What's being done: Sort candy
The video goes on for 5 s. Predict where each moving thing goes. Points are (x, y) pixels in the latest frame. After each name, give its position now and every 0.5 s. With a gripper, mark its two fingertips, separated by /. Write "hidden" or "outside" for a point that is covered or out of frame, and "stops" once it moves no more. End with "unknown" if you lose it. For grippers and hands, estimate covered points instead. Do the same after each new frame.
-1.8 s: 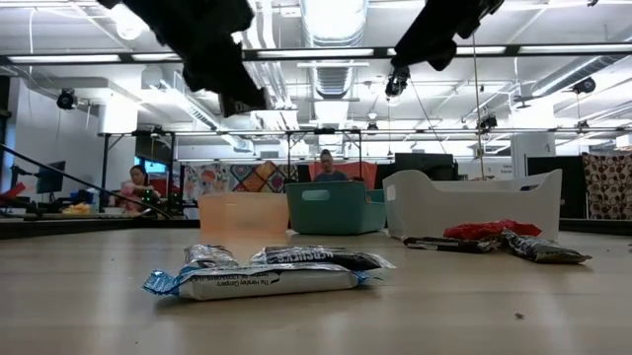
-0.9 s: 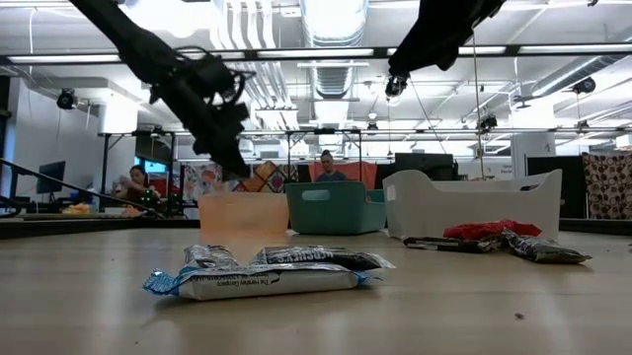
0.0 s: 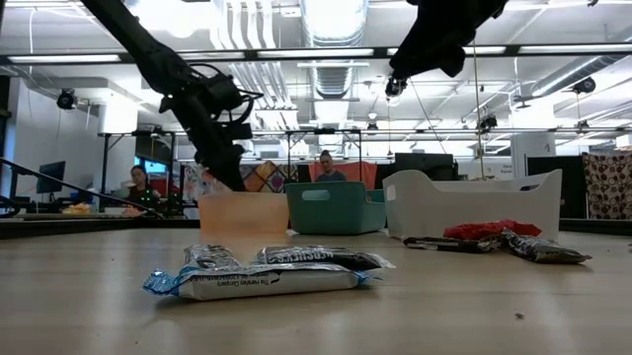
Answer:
brown chocolate bar: hidden hidden hidden hidden hidden hidden hidden (437, 74) (330, 26) (288, 14) (282, 16)
robot's left gripper: (237, 190)/(241, 191) (257, 122)/(259, 118) (258, 74)/(255, 69) (244, 75)/(239, 68) (243, 77)/(239, 71) (243, 78)/(239, 72) (244, 79)/(239, 73) (242, 57)/(235, 48) (243, 38)/(235, 26) (262, 26)/(246, 6) (285, 18)/outside
robot's right gripper: (392, 67)/(395, 76) (449, 69)/(455, 86) (595, 109)/(611, 121) outside outside outside outside (471, 95)/(476, 103) outside/(310, 3) outside outside

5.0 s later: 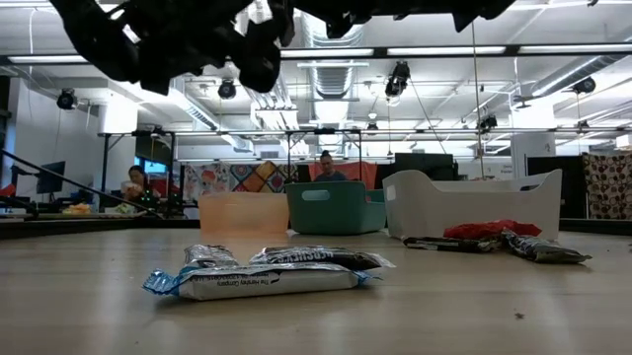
brown chocolate bar: (282, 16) (281, 20) (282, 41) (258, 116) (238, 180) hidden hidden hidden hidden hidden hidden
robot's left gripper: (285, 18)/outside (294, 19)/(288, 13) (292, 56)/(288, 51) (240, 160)/(241, 159) (236, 186)/(237, 187) (234, 190)/(235, 191) (231, 183)/(234, 184) (265, 121)/(265, 115) (253, 101)/(251, 93) stops
robot's right gripper: outside outside outside/(297, 9) (317, 25)/(321, 37) (320, 34)/(325, 46) (324, 42)/(328, 53) (332, 57)/(338, 71) (362, 92)/(370, 108) (452, 113)/(463, 134) (619, 95)/outside outside

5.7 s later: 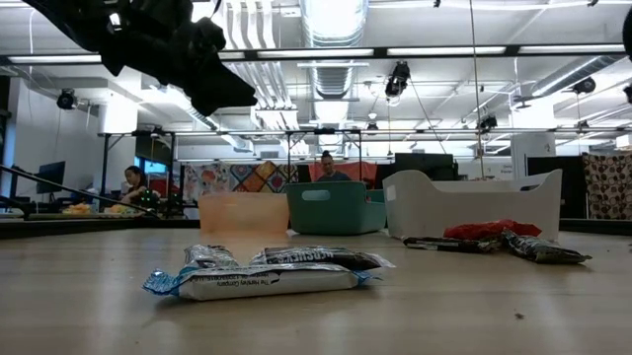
red wrapped candy: hidden hidden hidden hidden hidden (434, 78) (432, 107) (433, 134) (442, 152) hidden hidden
robot's left gripper: (254, 101)/(252, 94) (254, 101)/(252, 94) (254, 102)/(252, 94) (254, 104)/(253, 97) (254, 104)/(253, 97) (254, 104)/(253, 97) (254, 104)/(253, 97) (254, 104)/(253, 97) (254, 104)/(253, 97) (253, 104)/(253, 97) (253, 84)/(249, 71)
robot's right gripper: outside outside outside outside (564, 81)/(568, 86) (426, 64)/(429, 65) (417, 114)/(419, 114) (426, 123)/(429, 124) (436, 136)/(440, 137) (429, 136)/(447, 138) (411, 117)/(428, 118)

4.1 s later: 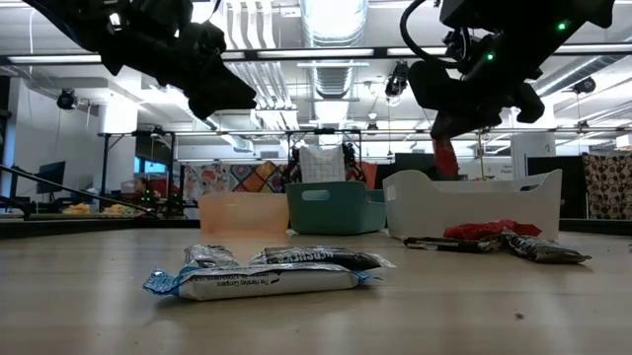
robot's left gripper: (254, 104)/(253, 97) (254, 104)/(253, 95) (250, 77)/(244, 62) (208, 58)/(188, 43) (215, 79)/(172, 58) (231, 166)/(172, 161) (239, 202)/(179, 206) (242, 210)/(183, 218) (246, 264)/(182, 276) (221, 271)/(196, 276) (219, 257)/(196, 261)
robot's right gripper: (435, 136)/(442, 137) (428, 137)/(448, 139) (405, 110)/(421, 112) (390, 74)/(398, 85) (394, 63)/(401, 77) stops

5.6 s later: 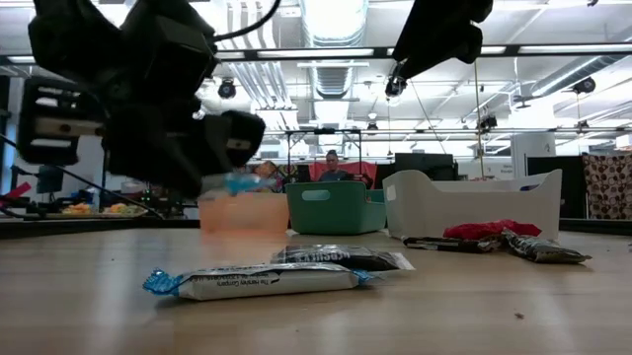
silver and blue candy bar: (223, 182) (301, 136) (322, 151) (333, 178) hidden hidden hidden hidden hidden hidden hidden
robot's left gripper: (227, 190)/(207, 191) (296, 139)/(298, 139) (324, 149)/(330, 147) (329, 170)/(336, 169) (326, 170)/(339, 168) (332, 120)/(341, 115) (281, 71)/(283, 62) (260, 65)/(261, 53) stops
robot's right gripper: (398, 62)/(404, 77) (397, 62)/(403, 77) (395, 64)/(402, 79) (394, 62)/(400, 78) (393, 62)/(399, 78) (411, 66)/(420, 87) (455, 130)/(476, 149) (496, 188)/(519, 202) (520, 203)/(536, 213) (524, 266)/(543, 266) (544, 271)/(550, 268)

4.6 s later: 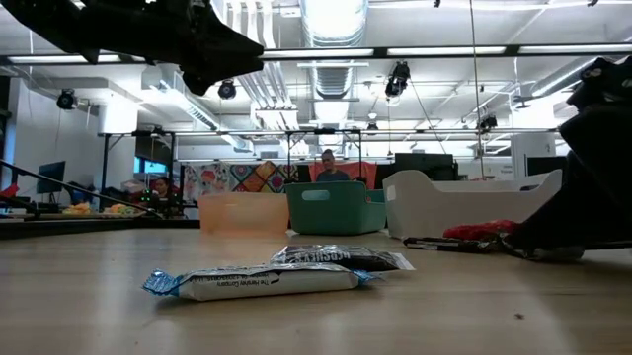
dark brown and silver candy bar: (540, 248) (541, 247) (563, 249) (567, 249) (567, 249) (566, 249) (563, 249) (556, 230) (513, 137) (441, 67) (375, 129)
robot's left gripper: (261, 64)/(262, 53) (261, 64)/(262, 53) (261, 65)/(262, 53) (261, 65)/(261, 54) (261, 65)/(261, 54) (261, 65)/(261, 54) (261, 65)/(261, 54) (261, 65)/(261, 54) (261, 64)/(262, 53) (257, 57)/(258, 45) (244, 53)/(243, 41)
robot's right gripper: (528, 271)/(547, 268) (546, 268)/(550, 266) (547, 215)/(548, 214) (555, 194)/(556, 194) (553, 215)/(568, 219) (535, 272)/(556, 267) (545, 286)/(554, 281) (536, 251)/(544, 248) (494, 124)/(501, 129) (409, 58)/(418, 62) (328, 69)/(334, 74)

